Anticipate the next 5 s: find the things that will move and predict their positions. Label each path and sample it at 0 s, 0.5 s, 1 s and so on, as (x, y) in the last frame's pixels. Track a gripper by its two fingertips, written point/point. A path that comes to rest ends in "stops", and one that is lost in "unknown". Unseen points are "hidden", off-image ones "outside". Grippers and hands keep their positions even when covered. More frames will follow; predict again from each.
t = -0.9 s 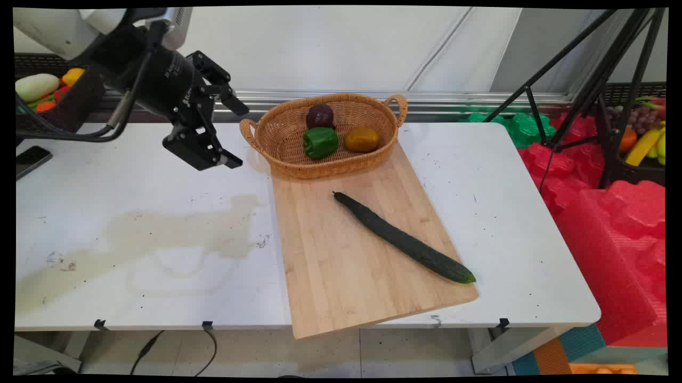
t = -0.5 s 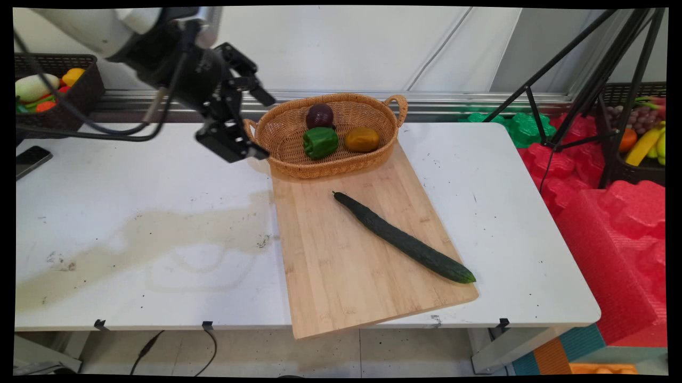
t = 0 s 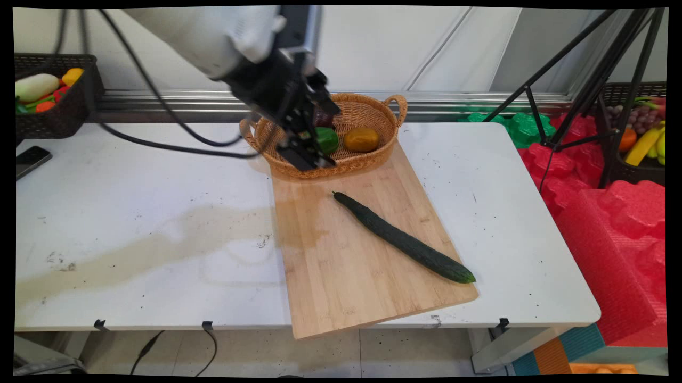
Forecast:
dark green cucumber: (405, 240) (405, 240) (405, 240) (405, 240) (408, 239) (415, 234) (398, 186) (374, 128) (351, 69) (315, 68) (301, 84)
black robot gripper: (334, 165)/(340, 112) (362, 200)/(373, 152) (373, 224)/(392, 183) (380, 238)/(403, 203) (388, 241)/(408, 214) (399, 234)/(411, 218) (384, 189)/(392, 174) (362, 134)/(367, 118) (341, 79)/(343, 62) (307, 80)/(310, 62) (293, 94)/(297, 78)

